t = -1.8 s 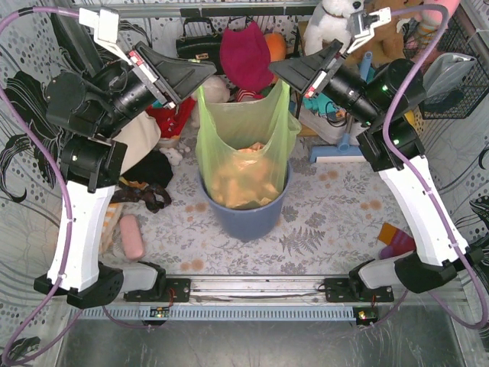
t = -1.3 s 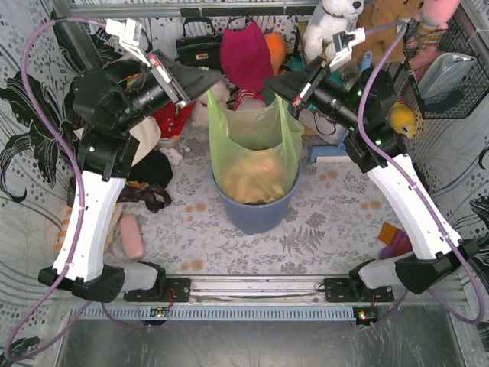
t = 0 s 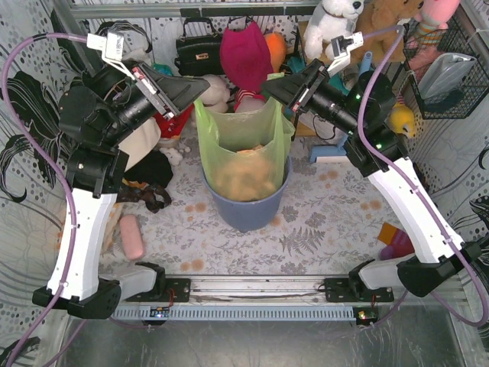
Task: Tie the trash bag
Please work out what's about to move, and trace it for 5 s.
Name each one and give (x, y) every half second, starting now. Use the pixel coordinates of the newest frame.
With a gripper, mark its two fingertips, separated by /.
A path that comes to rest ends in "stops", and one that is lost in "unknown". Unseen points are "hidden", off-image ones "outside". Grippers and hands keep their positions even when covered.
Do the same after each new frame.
robot's left gripper: (203, 80)/(206, 81) (186, 90)/(198, 95) (201, 100)/(202, 111) (283, 122)/(292, 135) (265, 127)/(285, 147) (264, 118)/(284, 136) (256, 101)/(278, 117) (261, 90)/(284, 113) (269, 88)/(283, 104) (281, 95)/(281, 96) (282, 100)/(282, 100)
robot's right gripper: (263, 83)/(267, 84) (284, 89)/(295, 91) (281, 87)/(291, 88) (280, 88)/(288, 89) (280, 78)/(285, 79) (280, 79)/(280, 79) (280, 78)/(280, 78) (278, 90)/(278, 90) (276, 97)/(276, 97) (285, 90)/(291, 91) (278, 85)/(286, 86)

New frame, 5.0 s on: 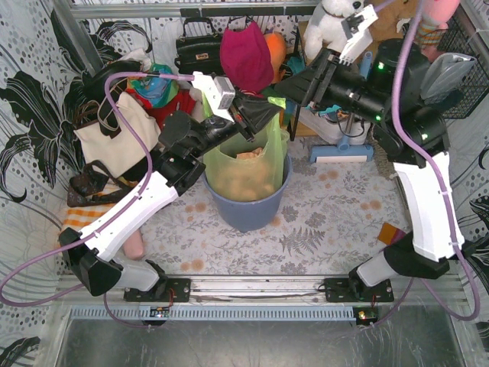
robot's left gripper: (282, 100)/(282, 100) (282, 99)/(282, 100) (283, 100)/(284, 101) (282, 98)/(282, 99) (282, 98)/(282, 98) (282, 102)/(283, 103) (282, 103)/(282, 104) (283, 104)/(283, 105) (278, 95)/(287, 111) (278, 90)/(286, 102) (282, 95)/(284, 99)
robot's right gripper: (278, 86)/(286, 86) (273, 93)/(279, 92) (274, 95)/(282, 94) (278, 101)/(285, 99) (277, 100)/(280, 99) (282, 88)/(282, 88) (280, 91)/(287, 89) (273, 97)/(278, 96) (278, 95)/(278, 95) stops

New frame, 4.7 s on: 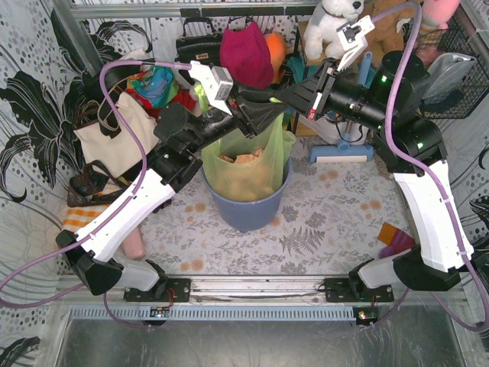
green plastic trash bag: (245, 150) (245, 148) (247, 158) stops
robot's left gripper: (279, 91)/(286, 102) (283, 98)/(283, 99) (285, 127)/(285, 128) (284, 139)/(284, 140) (284, 141)/(284, 142) (280, 150)/(280, 150) stops
robot's right gripper: (278, 93)/(278, 93) (278, 93)/(278, 93) (251, 90)/(260, 83) (209, 96)/(215, 81) (209, 89)/(212, 85) (208, 97)/(216, 90) (211, 96)/(216, 94) (210, 92)/(212, 91) (210, 89)/(214, 87) (215, 87)/(220, 85) (219, 84)/(219, 84)

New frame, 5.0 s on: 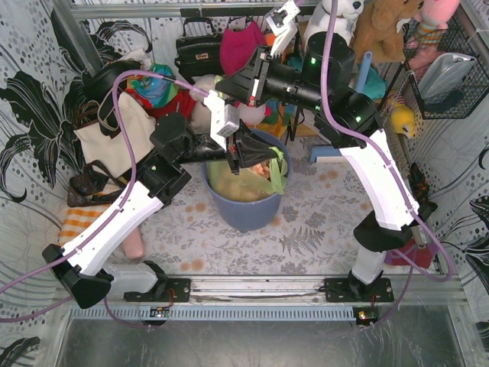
robot's left gripper: (282, 151)/(282, 152) (278, 140)/(278, 141) (264, 140)/(264, 141) (257, 133)/(257, 133) (253, 128)/(254, 129) (253, 127)/(253, 128) (252, 128)/(252, 129) stops
robot's right gripper: (219, 84)/(219, 84) (226, 83)/(226, 83) (265, 100)/(265, 100) (270, 141)/(270, 141) (259, 171)/(259, 171) (240, 170)/(240, 170) (243, 155)/(243, 155) (248, 150)/(248, 150) (238, 145)/(238, 145) (248, 132)/(248, 132) (250, 126)/(250, 126)

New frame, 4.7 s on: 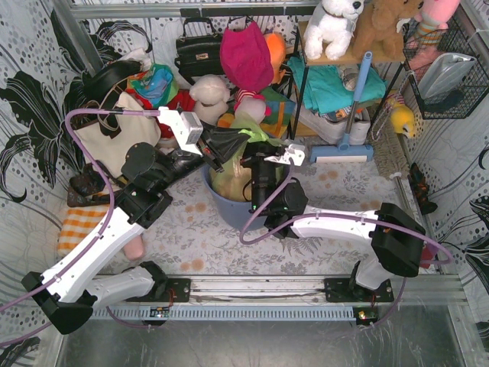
robot's left gripper: (252, 131)/(253, 132) (241, 123)/(252, 139) (222, 139)/(237, 151) (229, 137)/(244, 148) (238, 154)/(238, 154) (241, 170)/(241, 170) (212, 142)/(226, 151) (222, 124)/(234, 130) (241, 149)/(242, 150) (243, 175)/(243, 175) (220, 165)/(227, 173)
robot's right gripper: (254, 128)/(254, 128) (244, 125)/(244, 125) (245, 127)/(245, 127) (247, 126)/(247, 126) (247, 126)/(247, 126) (245, 123)/(245, 123) (246, 122)/(246, 122) (247, 121)/(247, 121) (244, 121)/(244, 121) (235, 123)/(235, 123) (218, 134)/(218, 134)

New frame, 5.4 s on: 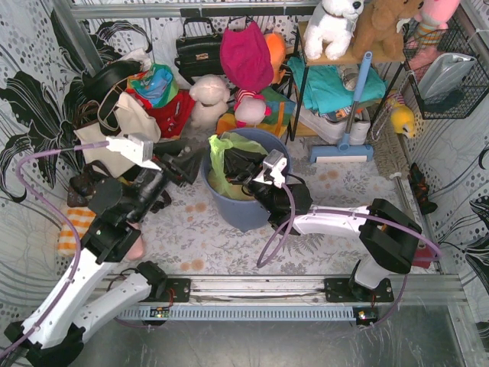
robot's left gripper: (191, 139)/(209, 149) (204, 126)/(223, 132) (222, 139)/(238, 150) (212, 142)/(230, 153) (195, 125)/(213, 126) (210, 133)/(223, 133) (219, 134)/(222, 134) (222, 131)/(222, 131) (209, 129)/(219, 130) (215, 136)/(225, 137) (217, 139)/(228, 141)
robot's right gripper: (214, 141)/(214, 141) (213, 142)/(213, 142) (218, 137)/(218, 137) (218, 137)/(218, 137) (217, 138)/(217, 138) (216, 139)/(216, 139) (215, 139)/(215, 139) (215, 139)/(216, 139) (216, 138)/(216, 138) (215, 132)/(215, 132) (216, 131)/(216, 131)

